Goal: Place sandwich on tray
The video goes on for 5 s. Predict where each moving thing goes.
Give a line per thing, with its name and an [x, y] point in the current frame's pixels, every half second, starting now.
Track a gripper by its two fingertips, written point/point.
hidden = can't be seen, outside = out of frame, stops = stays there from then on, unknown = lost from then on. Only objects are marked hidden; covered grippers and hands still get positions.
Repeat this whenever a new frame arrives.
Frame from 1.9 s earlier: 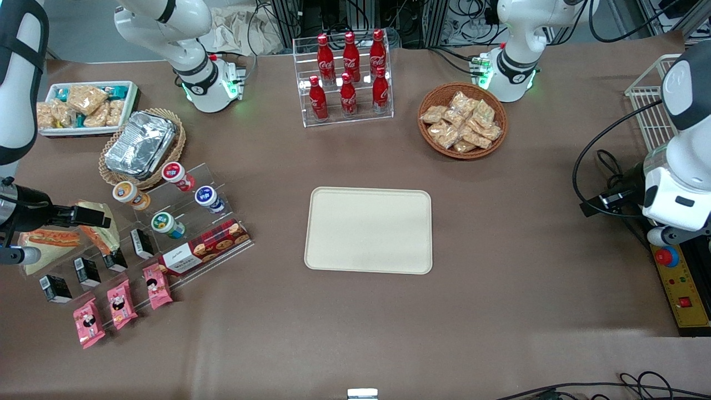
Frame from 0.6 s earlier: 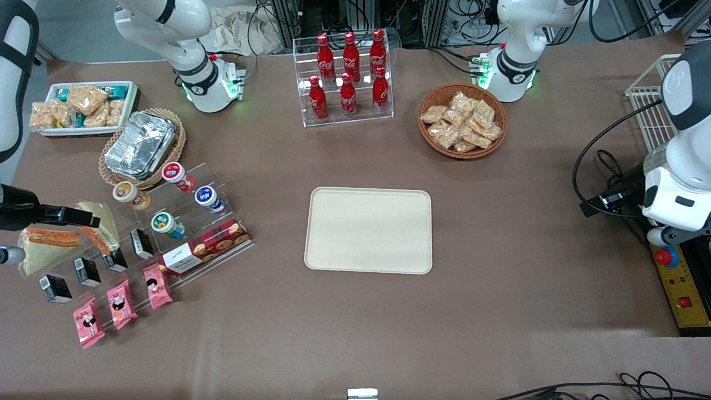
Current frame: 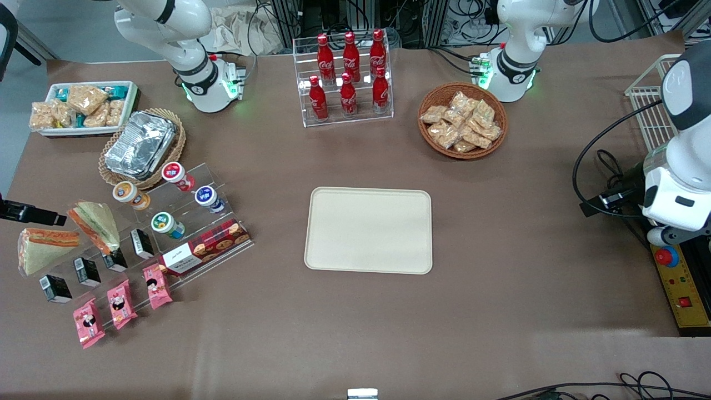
wrapped triangular sandwich: [46, 249] [46, 249] [46, 249] [46, 249] [46, 249] [46, 249] [42, 249] [49, 255] [62, 266] [75, 277] [130, 279]
gripper: [29, 214]/[64, 221] [2, 209]/[33, 224] outside/[18, 237] [12, 222]/[33, 244] [24, 223]/[42, 246] [27, 231]/[45, 254] [33, 235]/[46, 252] [32, 240]/[38, 246] [21, 246]/[25, 249] [43, 263]/[49, 264] [139, 266]/[147, 265]

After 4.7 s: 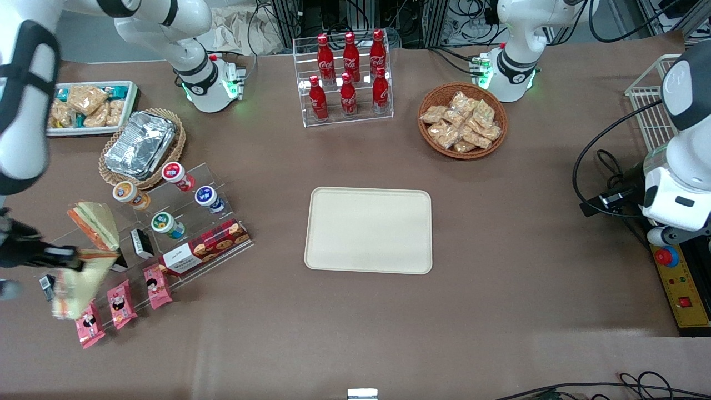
wrapped triangular sandwich: [81, 281] [167, 277] [253, 274] [331, 262] [358, 244] [362, 245] [359, 247] stops
gripper: [80, 267]/[88, 267] [170, 266]/[177, 264] [238, 258]/[244, 253] [317, 247]/[321, 242] [346, 234]/[349, 229] [354, 242]/[355, 237] [353, 243]/[357, 232] [339, 246]/[348, 230] [290, 256]/[307, 241] [208, 267]/[240, 251] [138, 260]/[174, 252]

